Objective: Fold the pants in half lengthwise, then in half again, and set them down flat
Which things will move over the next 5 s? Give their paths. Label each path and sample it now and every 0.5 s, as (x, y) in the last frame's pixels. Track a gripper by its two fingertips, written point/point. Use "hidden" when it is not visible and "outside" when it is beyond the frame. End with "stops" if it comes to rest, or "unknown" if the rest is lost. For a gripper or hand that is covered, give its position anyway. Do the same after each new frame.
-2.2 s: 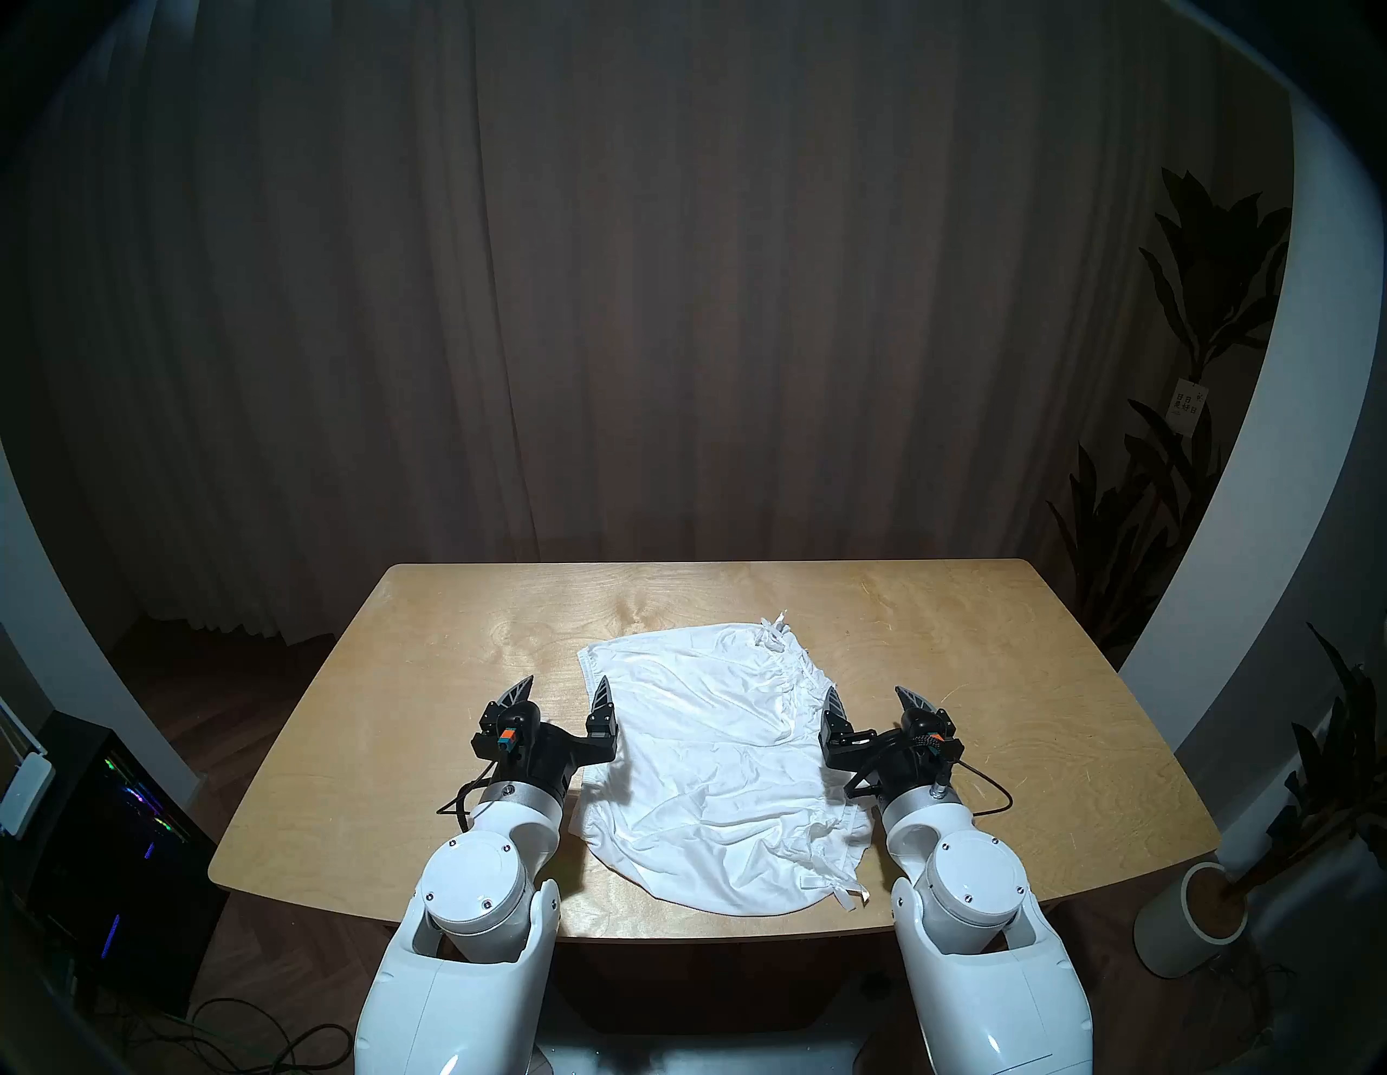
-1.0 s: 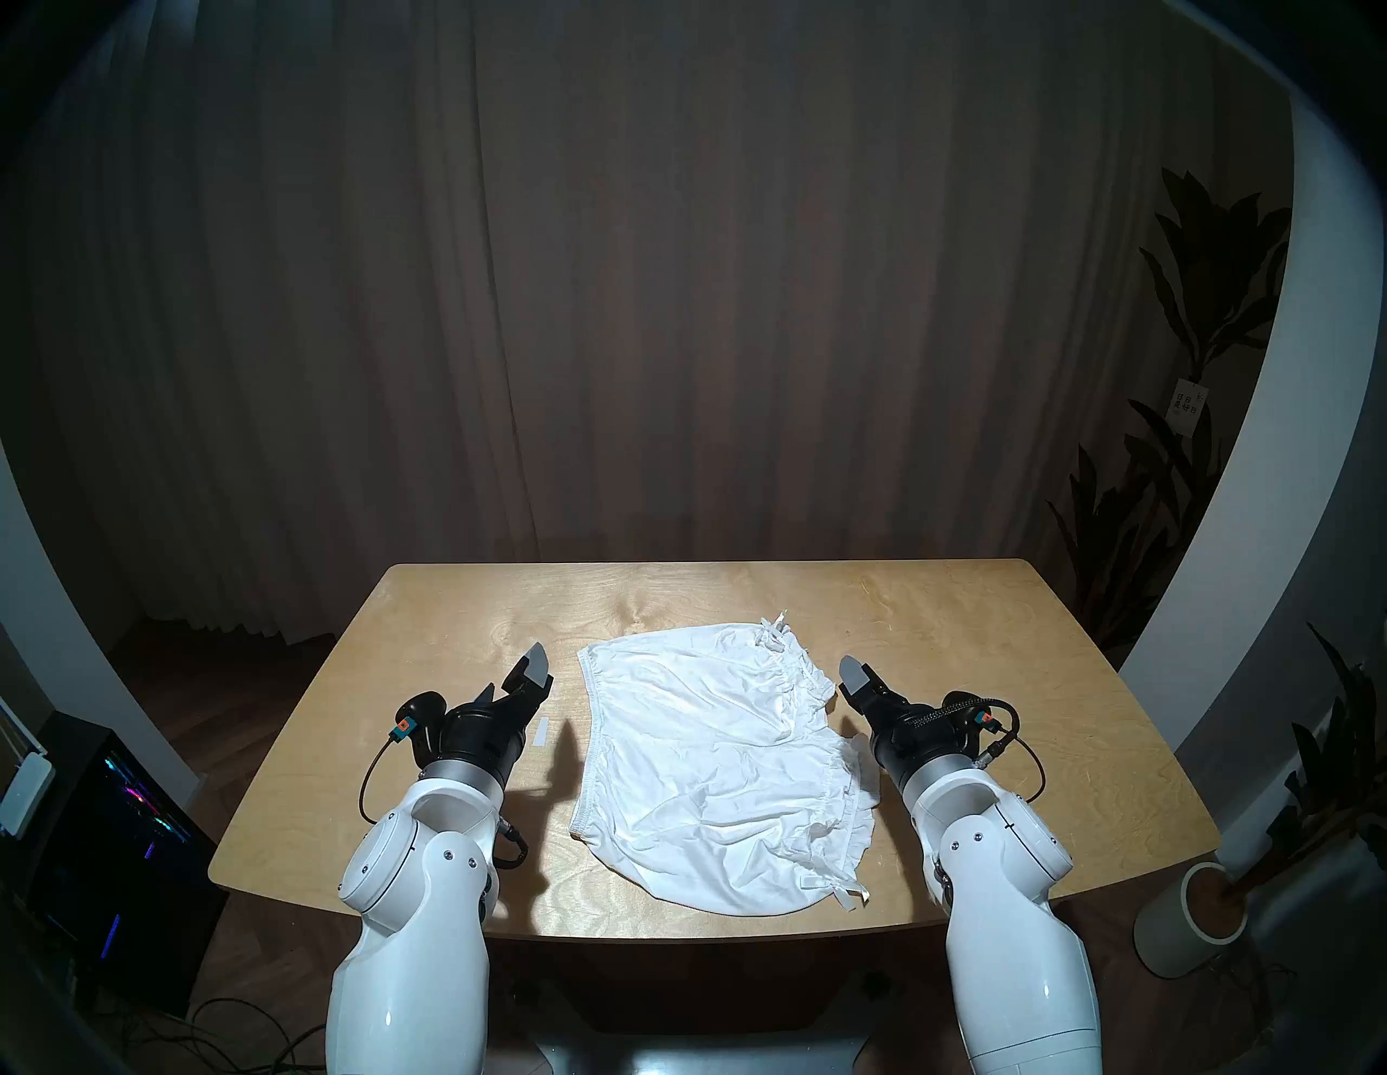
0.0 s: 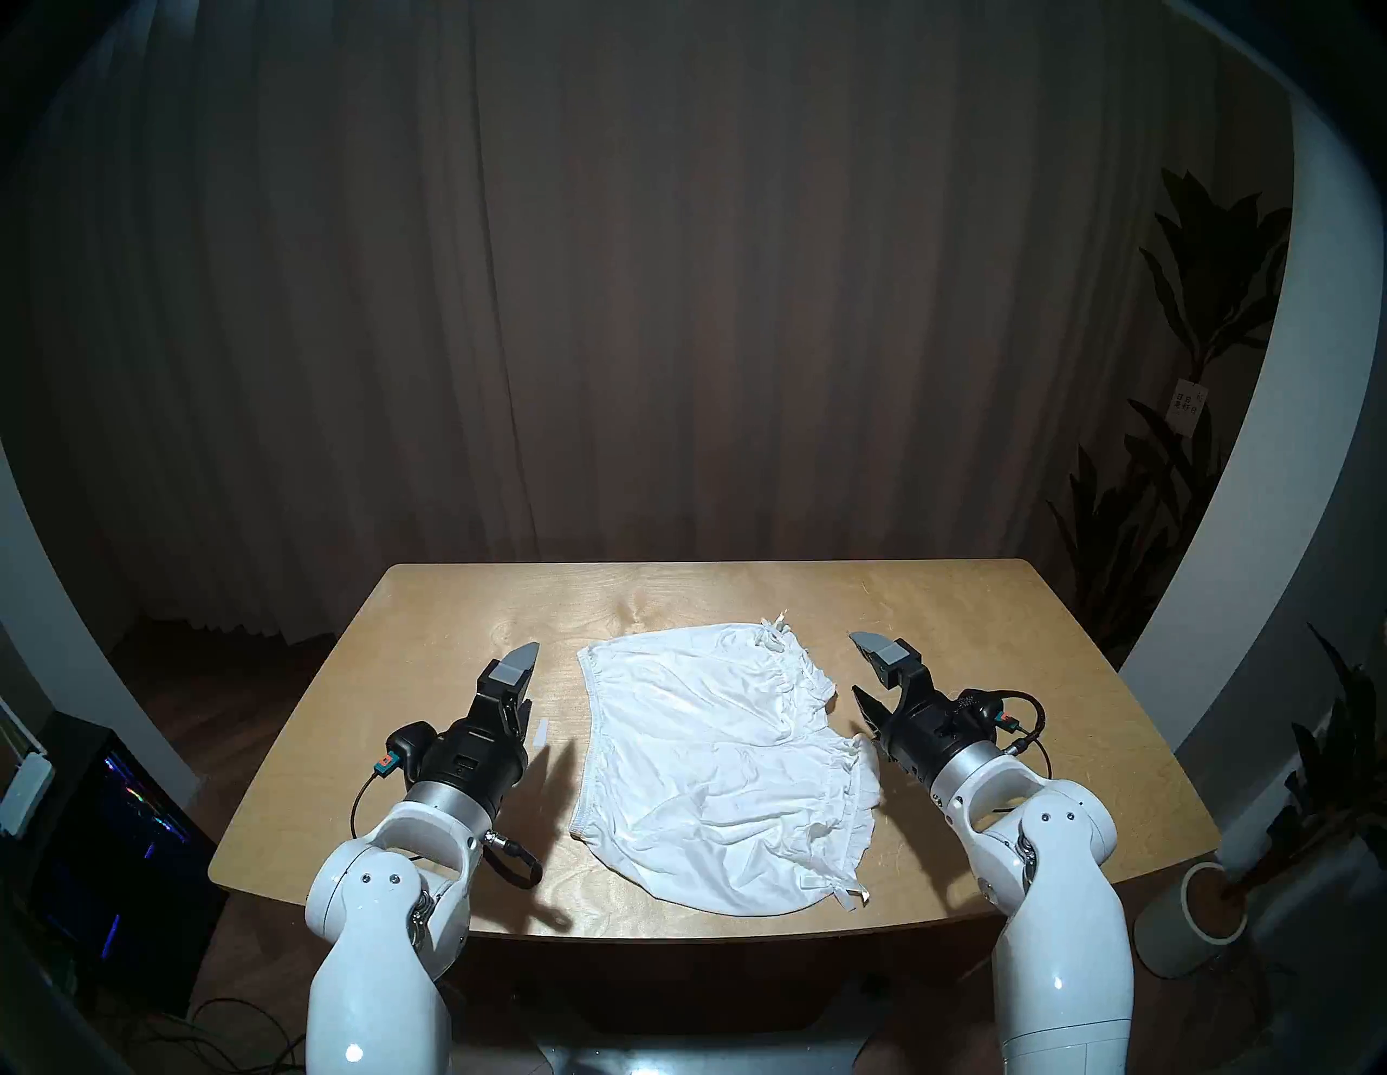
robot's left gripper: (532, 700)/(538, 650) (521, 730)/(517, 675) (508, 772)/(499, 712) (555, 815)/(550, 750) (587, 864)/(585, 793) (575, 867)/(576, 793) (570, 868)/(573, 793) (567, 863)/(566, 788) (558, 858)/(553, 783) (559, 858)/(559, 785) (580, 844)/(585, 774)
robot's right gripper: (852, 686)/(850, 637) (856, 704)/(869, 648) (886, 753)/(900, 693) (903, 784)/(908, 719) (915, 832)/(910, 764) (896, 855)/(888, 786) (864, 862)/(859, 788) (877, 860)/(871, 783) (867, 827)/(854, 754) (884, 841)/(859, 781) (881, 845)/(855, 790)

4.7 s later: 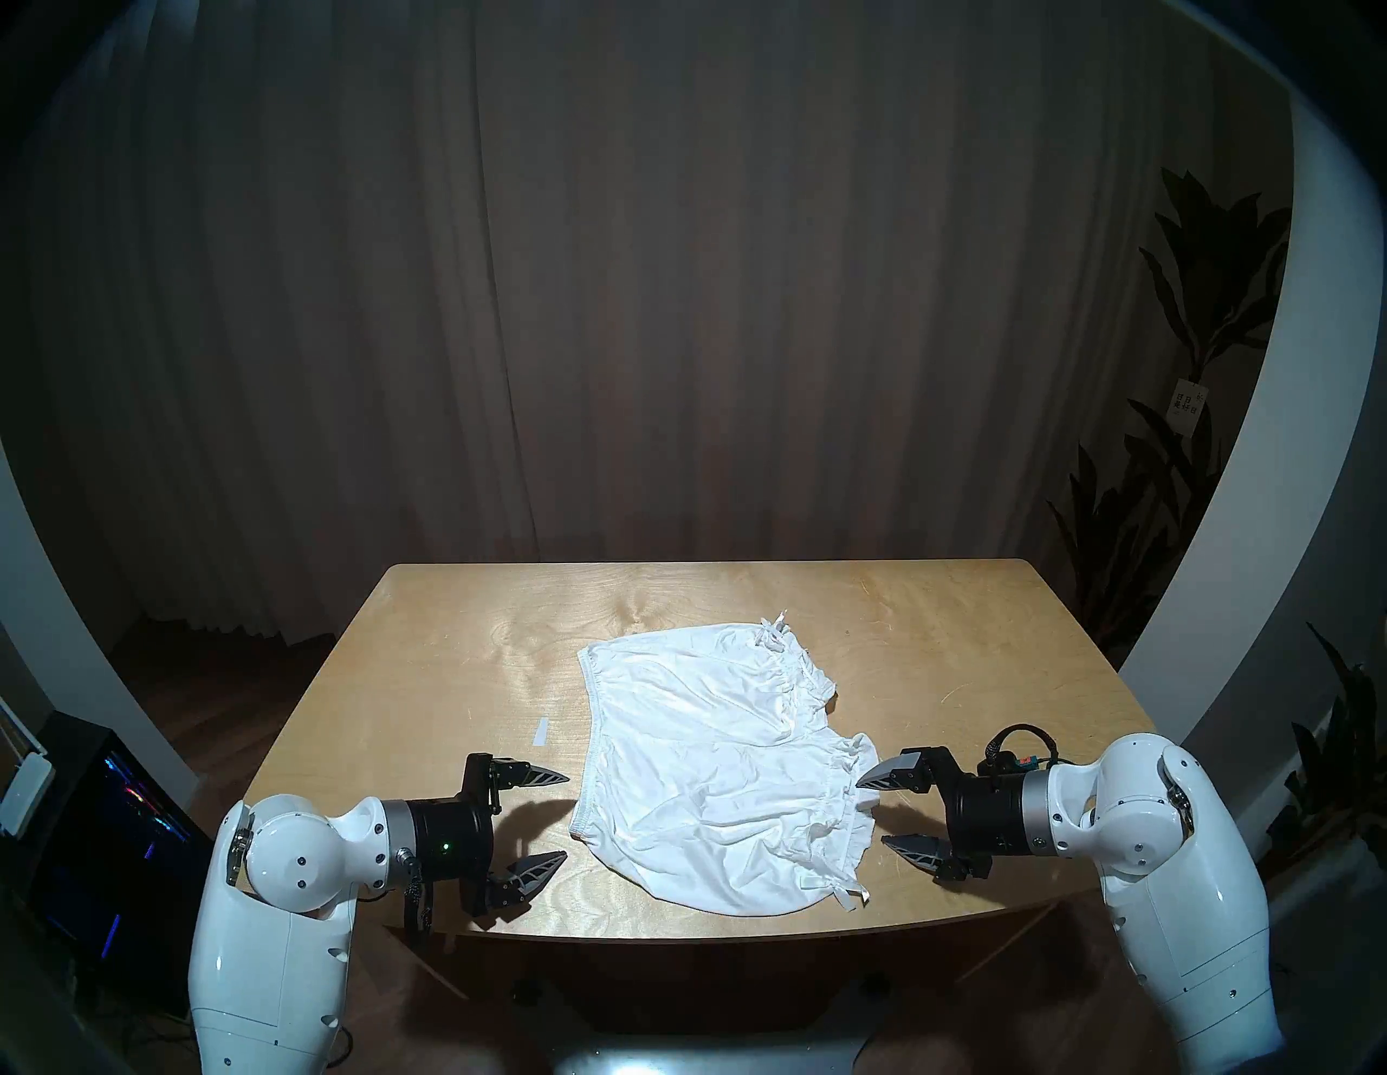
white short pants: (722, 765) (722, 765) (722, 765) (724, 764) (722, 761) (722, 761) (707, 748) (704, 729) (705, 704) (706, 689) (703, 679)
robot's left gripper: (564, 858)/(567, 785) (589, 838)/(595, 769) (599, 830)/(606, 765) (607, 820)/(612, 759) (620, 811)/(625, 755) (622, 789)/(622, 786) (589, 785)/(589, 783) (583, 764)/(583, 762) (583, 725)/(583, 723) (583, 699)/(583, 697) (568, 681)/(568, 679)
robot's right gripper: (882, 842)/(856, 786) (877, 844)/(853, 788) (850, 833)/(829, 777) (827, 825)/(807, 772) (809, 832)/(789, 782) (801, 806)/(800, 804) (815, 777)/(814, 775) (829, 751)/(828, 749) (825, 700)/(824, 698) (811, 675)/(811, 673) (799, 654)/(798, 652)

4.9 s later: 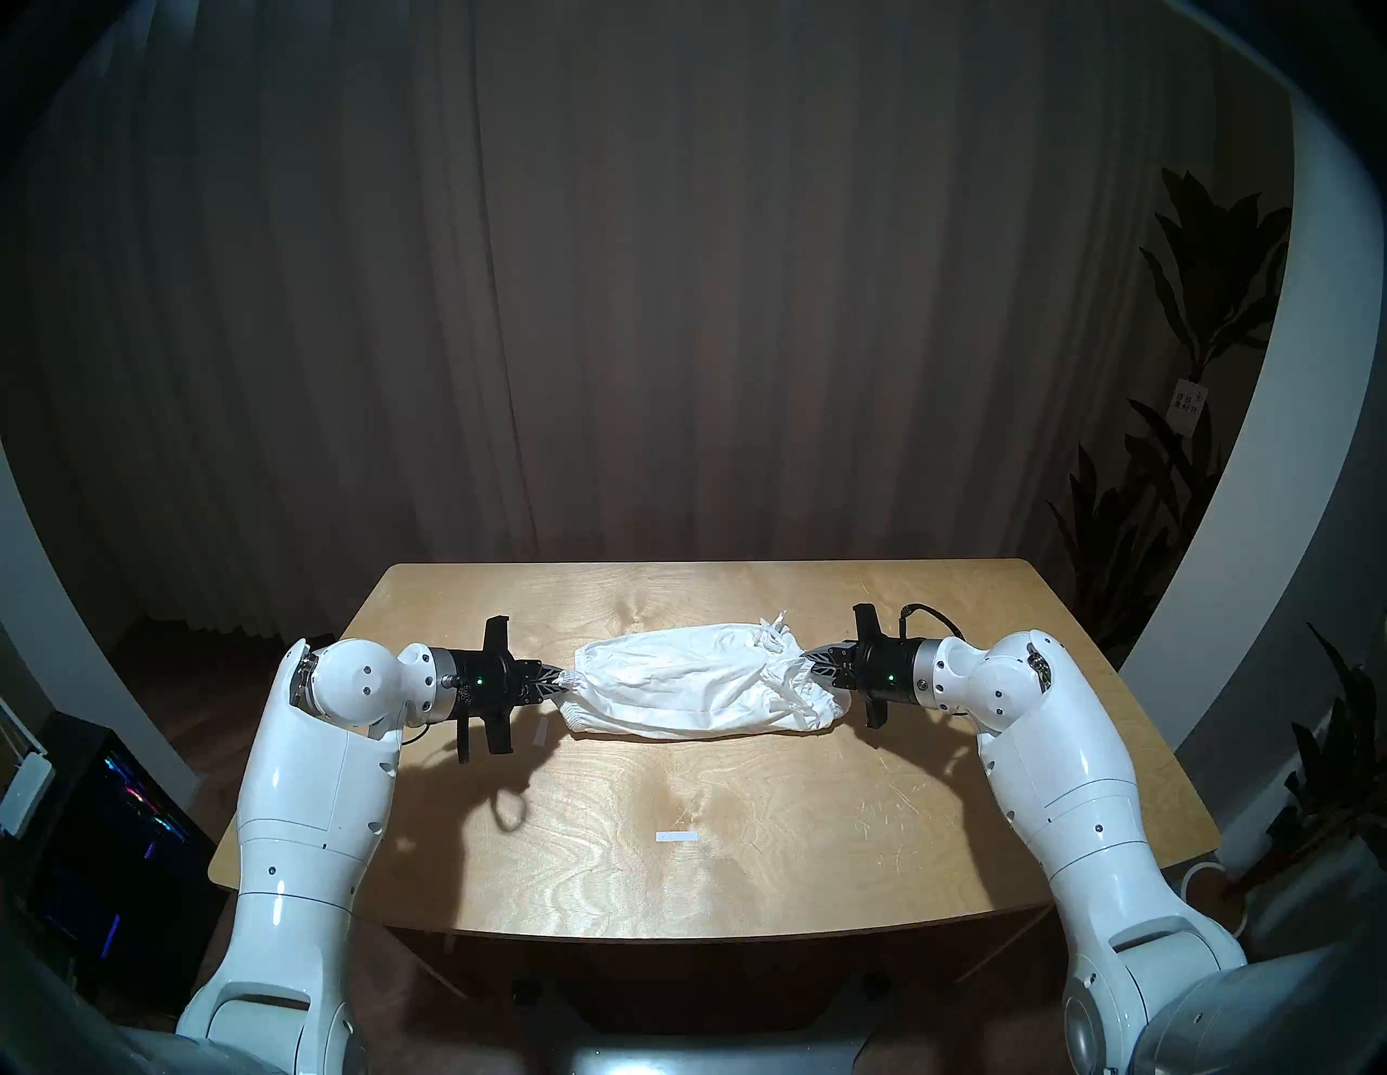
white short pants: (704, 681) (700, 674) (702, 665) (698, 659) (696, 657) (697, 658) (700, 658) (713, 656) (724, 655) stops
robot's left gripper: (570, 683)/(570, 681) (575, 674)/(575, 666) (581, 653)/(581, 651) (579, 649)/(579, 647) (578, 639)/(578, 629) (578, 652)/(578, 597) (558, 628)/(558, 570) (553, 664)/(551, 603) (579, 673)/(572, 609) (593, 674)/(581, 608) (631, 689)/(623, 625)
robot's right gripper: (800, 659)/(800, 657) (794, 634)/(794, 632) (793, 619)/(793, 617) (784, 604)/(784, 602) (777, 606)/(777, 605) (775, 606)/(775, 601) (783, 607)/(778, 558) (820, 599)/(815, 551) (824, 623)/(815, 574) (865, 606)/(856, 555) (887, 595)/(887, 541)

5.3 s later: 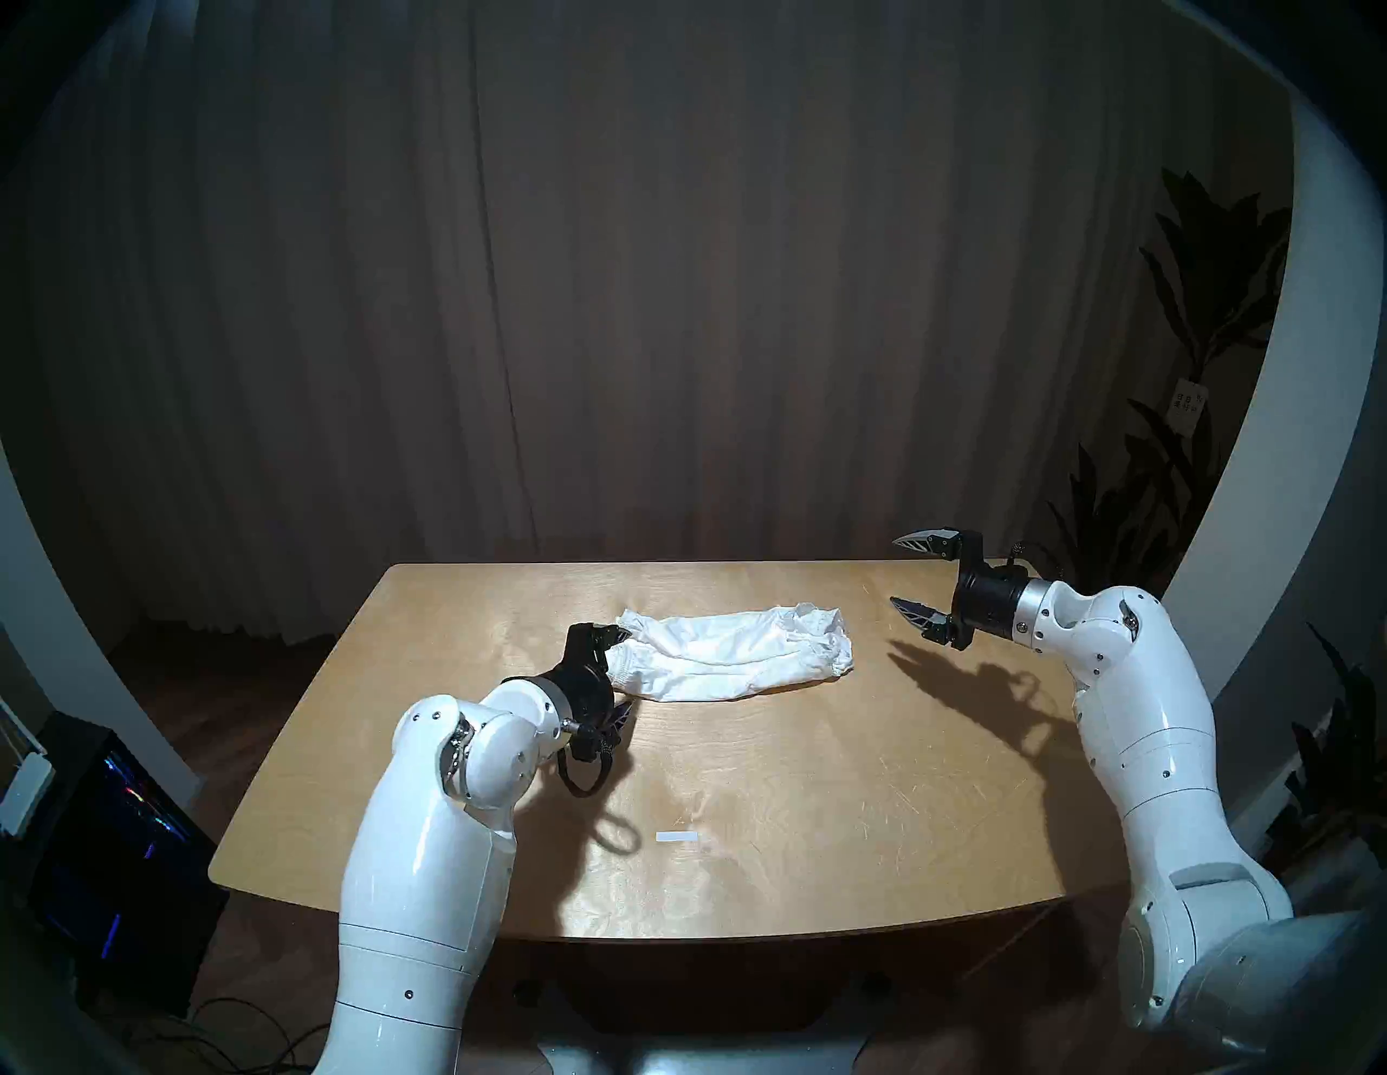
white short pants: (726, 655) (726, 655) (726, 655) (726, 655) (726, 655) (725, 654) (724, 653) (722, 649) (745, 640) (760, 633) (769, 637)
robot's left gripper: (632, 700)/(631, 639) (604, 699)/(612, 644) (608, 678)/(625, 629) (604, 686)/(619, 634) (628, 685)/(644, 632) (629, 683)/(646, 631) (631, 663)/(632, 660) (633, 608)/(634, 607) (705, 591)/(706, 590) (769, 596)/(771, 595) (799, 606)/(800, 605)
robot's right gripper: (891, 596)/(894, 542) (898, 586)/(904, 531) (907, 589)/(915, 532) (914, 593)/(924, 533) (922, 588)/(933, 528) (935, 582)/(947, 522) (939, 584)/(952, 524) (940, 595)/(953, 535) (947, 607)/(961, 548) (962, 621)/(978, 563) (967, 624)/(984, 565)

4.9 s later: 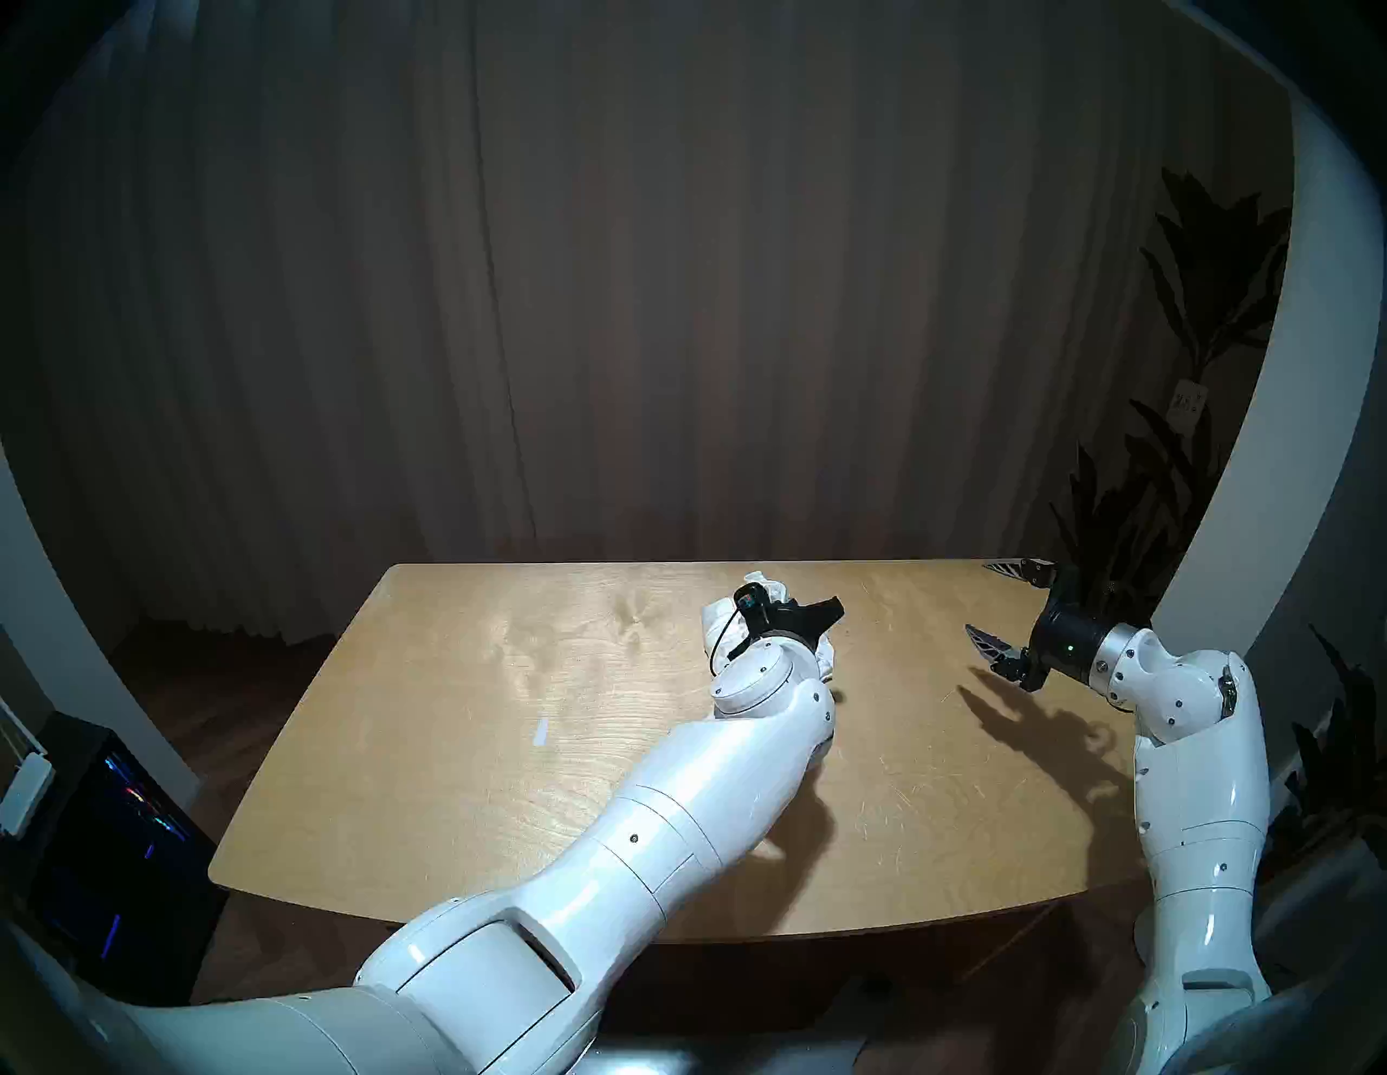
robot's left gripper: (792, 604)/(793, 603) (818, 643)/(820, 643) (840, 644)/(854, 648) (828, 636)/(887, 646) (745, 527)/(798, 506) (571, 498)/(618, 468) (479, 523)/(528, 497) (457, 528)/(511, 509) (464, 523)/(519, 511) (479, 530)/(535, 524) (487, 531)/(543, 529)
robot's right gripper: (966, 624)/(983, 566) (969, 623)/(987, 565) (971, 625)/(989, 567) (964, 623)/(981, 566) (939, 621)/(952, 563) (911, 576)/(916, 517) (898, 546)/(889, 490) (896, 568)/(874, 520) (900, 576)/(872, 532) (895, 556)/(862, 518) (885, 539)/(848, 509)

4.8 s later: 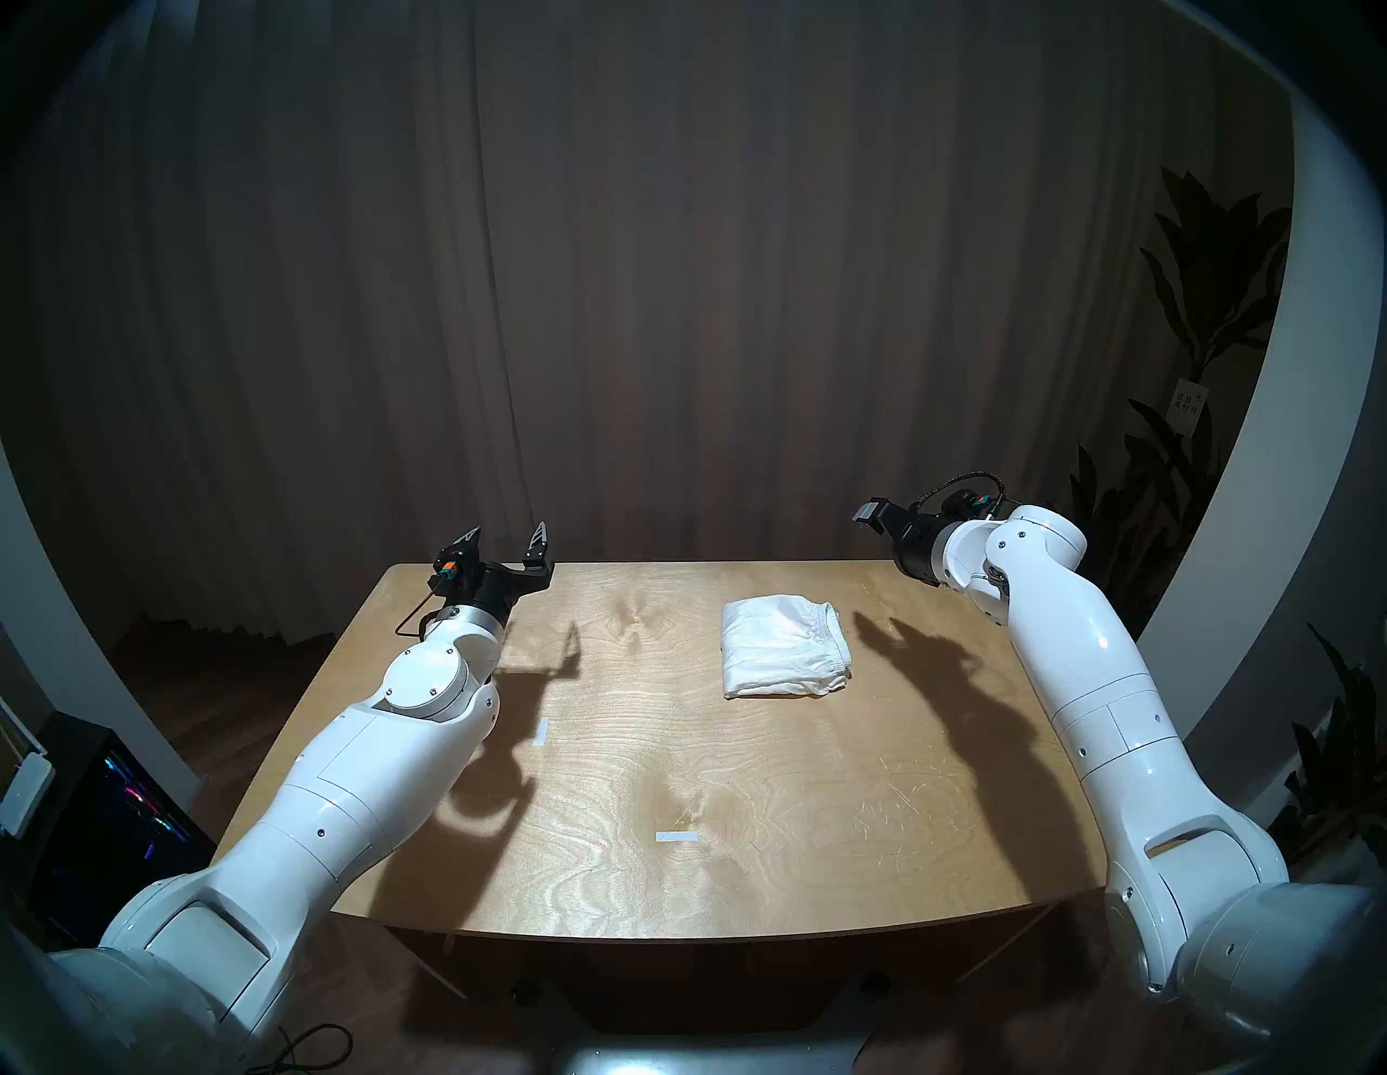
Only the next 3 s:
robot's left gripper: (484, 529)/(540, 526) (494, 538)/(549, 538) (494, 542)/(549, 538) (492, 555)/(547, 545) stops
robot's right gripper: (891, 551)/(856, 517) (877, 518)/(838, 492) (890, 502)/(851, 485) (891, 546)/(855, 534) (907, 542)/(870, 532) (908, 536)/(872, 522) (898, 515)/(859, 498)

